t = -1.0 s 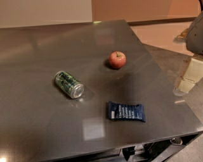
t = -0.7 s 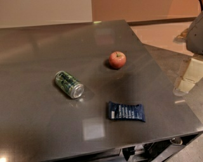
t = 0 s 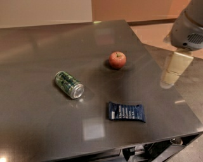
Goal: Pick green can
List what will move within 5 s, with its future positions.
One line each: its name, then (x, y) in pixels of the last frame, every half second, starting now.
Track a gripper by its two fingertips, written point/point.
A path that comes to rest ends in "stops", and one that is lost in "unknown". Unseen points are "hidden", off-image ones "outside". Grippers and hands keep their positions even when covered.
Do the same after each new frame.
robot gripper: (165, 86)/(166, 40) (139, 78)/(145, 40) (115, 73)/(127, 42) (103, 73)/(119, 44) (92, 73)/(112, 47) (80, 74)/(104, 50) (68, 75)/(95, 55) (57, 77)/(88, 59) (49, 79)/(82, 63) (44, 84)/(79, 65) (38, 89)/(75, 66)

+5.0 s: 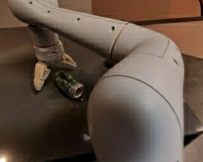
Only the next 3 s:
green can: (69, 85) (69, 85) (69, 85) (69, 85) (69, 85) (66, 79) (61, 71)
robot gripper: (38, 89)/(75, 66) (38, 92)/(77, 66) (43, 93)/(82, 66) (52, 94)/(79, 74) (60, 91)/(76, 79) (57, 85)/(73, 72) (52, 75)/(68, 64)

